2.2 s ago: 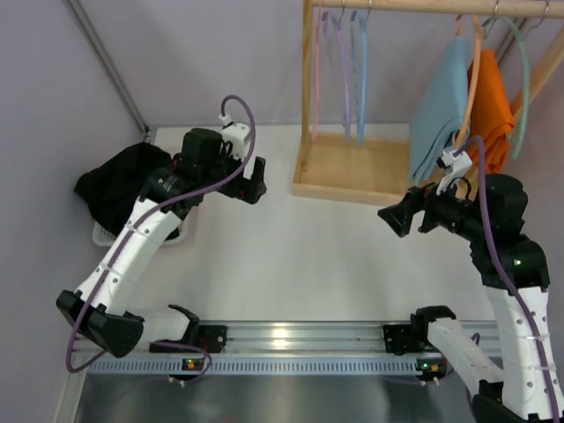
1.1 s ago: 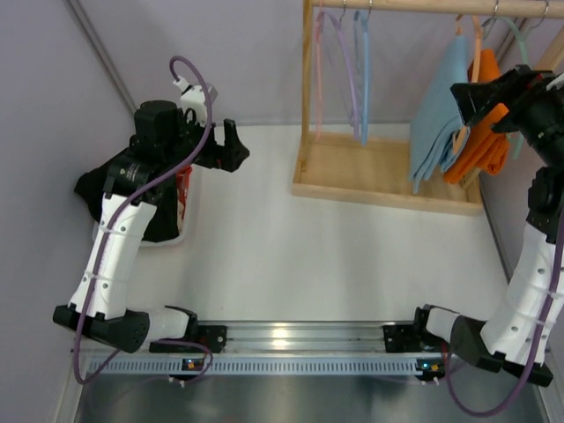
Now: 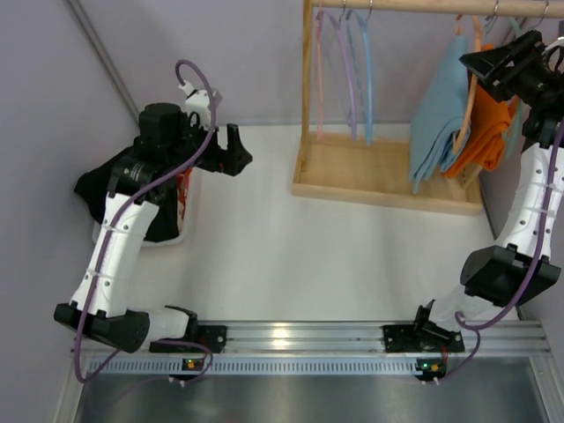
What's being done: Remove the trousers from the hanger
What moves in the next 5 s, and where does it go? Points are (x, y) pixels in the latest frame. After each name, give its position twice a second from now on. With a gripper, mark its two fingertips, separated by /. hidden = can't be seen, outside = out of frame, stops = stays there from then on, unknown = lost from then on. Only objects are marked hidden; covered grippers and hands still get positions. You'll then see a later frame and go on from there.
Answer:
light blue trousers: (438, 117) (439, 116) (441, 110) (431, 110) (418, 130) (420, 160) (418, 198) (420, 217) (414, 216) (416, 216) (412, 210)
orange hanger: (467, 83) (468, 82) (468, 78) (460, 81) (445, 99) (443, 132) (443, 165) (442, 176) stops
robot's left gripper: (221, 148)/(250, 159) (225, 149)/(253, 160) (226, 151)/(254, 161) (222, 153)/(250, 164) (223, 146)/(250, 164) (262, 163)/(282, 196) (350, 205)/(367, 246) (382, 210)/(404, 242) (392, 201)/(417, 231) (393, 202)/(417, 231) (394, 198)/(409, 217)
robot's right gripper: (462, 58)/(470, 72) (457, 58)/(458, 62) (458, 49)/(458, 50) (447, 46)/(447, 46) (433, 78)/(433, 79) (431, 117)/(431, 117) (439, 136)/(439, 136) (440, 143)/(440, 143) (441, 140)/(441, 140) stops

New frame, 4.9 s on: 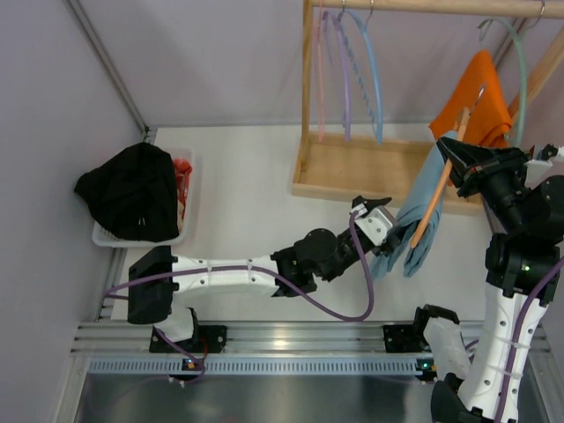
light blue trousers: (414, 211) (407, 207) (388, 234) (381, 238) (379, 229) (375, 205) (370, 211) (355, 177) (334, 117) (268, 108) (160, 138)
orange hanger: (441, 175) (442, 173) (422, 200) (414, 211) (407, 220) (402, 220) (394, 230) (389, 233) (385, 231) (396, 227) (402, 224)
blue hanger: (368, 74) (368, 74) (368, 74) (368, 74) (368, 74) (368, 74) (364, 73) (353, 72) (336, 71) (329, 72) (324, 68)
purple hanger: (340, 74) (340, 74) (340, 74) (340, 74) (340, 74) (340, 74) (340, 74) (332, 73) (320, 71) stops
robot's left gripper: (391, 199)/(410, 222) (406, 209)/(406, 210) (399, 209)/(400, 212) (400, 198)/(402, 201) (399, 187)/(401, 190) (401, 158)/(402, 162) (406, 153)/(407, 157) (395, 154)/(396, 158) (314, 44)/(318, 47) (247, 29)/(252, 30) (96, 63)/(101, 63)
robot's right gripper: (442, 139)/(442, 139) (443, 136)/(443, 137) (421, 169)/(421, 169) (409, 185)/(408, 186) (405, 196)/(405, 196) (403, 196)/(403, 196) (400, 205)/(400, 205) (387, 224)/(387, 224) (384, 230)/(384, 230) (389, 216)/(389, 216) (390, 214)/(390, 214)

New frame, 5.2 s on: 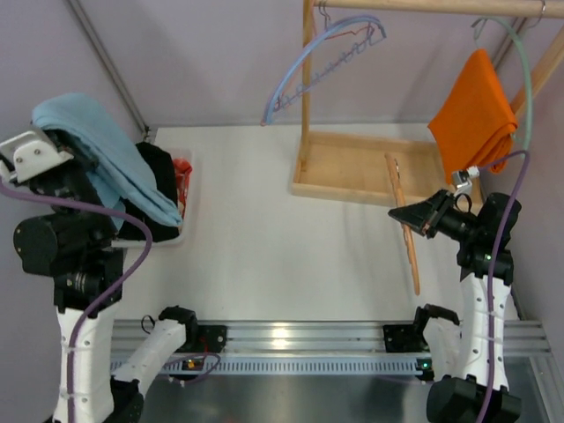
light blue trousers: (104, 160) (85, 226) (98, 228) (119, 203) (132, 192) (137, 189) stops
orange hanger: (404, 223) (405, 223) (407, 222) (409, 222) (412, 217) (416, 208) (412, 184) (399, 125) (387, 83) (375, 74) (360, 74)
robot's left gripper: (40, 115)/(45, 113) outside/(0, 210) (40, 192)/(43, 190) (71, 148)/(73, 146) (114, 144)/(117, 143) (99, 132)/(125, 122) (88, 108)/(129, 102) (107, 120)/(149, 121) (107, 123)/(150, 124) (110, 127)/(151, 128) (112, 129)/(153, 130)
robot's right gripper: (391, 211)/(391, 211) (392, 211)/(392, 211) (392, 210)/(392, 210) (392, 210)/(392, 210) (395, 205)/(395, 205) (399, 201)/(399, 201) (405, 181)/(405, 182) (386, 107)/(386, 107) (377, 48)/(377, 49) (361, 49)/(362, 50) (345, 52)/(345, 53)

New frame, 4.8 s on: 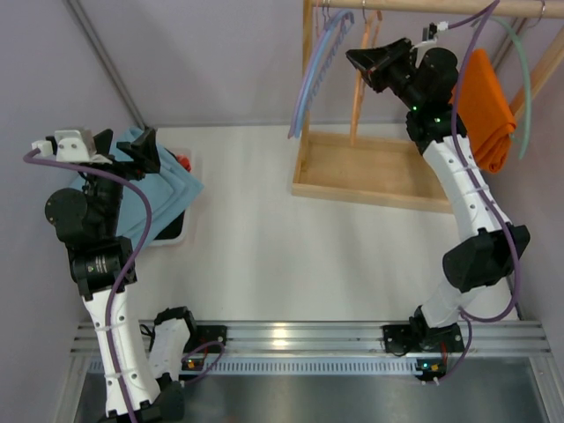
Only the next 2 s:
orange hanger: (364, 75) (350, 73) (333, 71) (342, 71) (343, 71)
robot's left gripper: (110, 128)/(151, 128) (113, 132)/(154, 132) (130, 127)/(167, 129) (207, 131)/(237, 142) (251, 174)/(276, 190)
robot's right gripper: (349, 53)/(349, 54) (335, 52)/(335, 53) (354, 59)/(365, 79) (386, 122)/(410, 125) (392, 201)/(423, 193)

